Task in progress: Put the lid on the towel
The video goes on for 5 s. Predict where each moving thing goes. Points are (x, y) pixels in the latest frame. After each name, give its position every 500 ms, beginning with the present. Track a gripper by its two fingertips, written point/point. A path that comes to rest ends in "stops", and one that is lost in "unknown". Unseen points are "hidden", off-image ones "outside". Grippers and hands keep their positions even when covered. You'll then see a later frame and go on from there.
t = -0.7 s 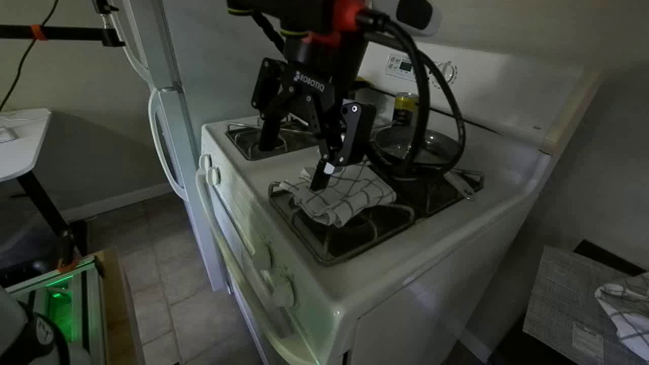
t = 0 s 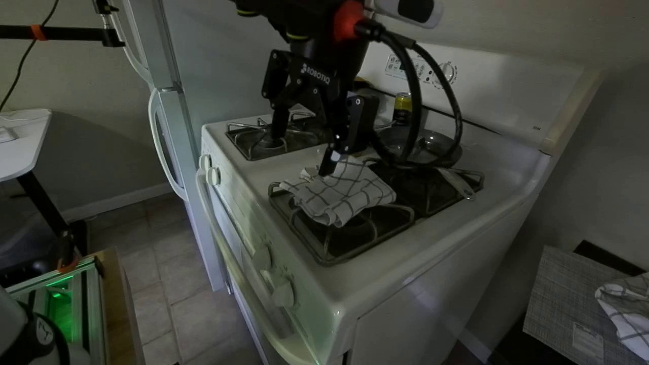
glass lid: (418, 145) (418, 145) (418, 145) (418, 145) (418, 145) (418, 145) (418, 145) (418, 146) (417, 145) (410, 138) (395, 134)
black robot gripper: (276, 139)/(323, 174) (320, 126)/(366, 155) (364, 114)/(408, 136) (404, 104)/(446, 119) (394, 123)/(433, 135) (390, 136)/(423, 146) (393, 143)/(418, 152) (399, 146)/(416, 152) (404, 147)/(413, 150) (399, 135)/(408, 138) (384, 127)/(394, 130)

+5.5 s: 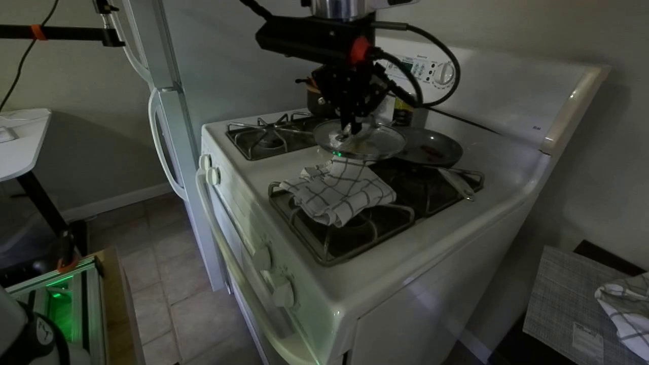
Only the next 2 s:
glass lid: (360, 140) (341, 155) (339, 168) (347, 183) (353, 188)
black robot gripper: (345, 130)/(355, 134) (324, 145)/(333, 150) (323, 160)/(332, 165) (332, 174)/(341, 179) (339, 178)/(347, 184)

